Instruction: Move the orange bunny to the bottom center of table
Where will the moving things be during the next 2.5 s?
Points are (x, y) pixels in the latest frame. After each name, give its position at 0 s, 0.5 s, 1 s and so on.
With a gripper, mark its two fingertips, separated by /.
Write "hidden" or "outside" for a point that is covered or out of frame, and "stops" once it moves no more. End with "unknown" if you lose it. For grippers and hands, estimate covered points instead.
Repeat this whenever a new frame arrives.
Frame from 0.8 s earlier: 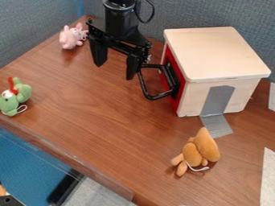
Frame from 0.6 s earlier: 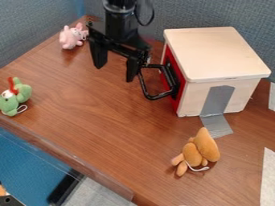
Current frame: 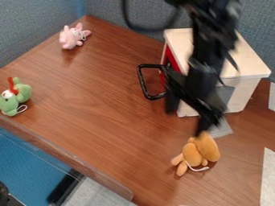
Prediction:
orange plush bunny: (198, 151) (195, 149) (184, 138) (173, 128) (117, 130) (81, 127)
black robot gripper: (171, 113)/(198, 135) (185, 137)/(209, 162) (174, 133)/(194, 153) (164, 129)/(179, 144) (111, 134)/(125, 146) (76, 133)/(89, 143)

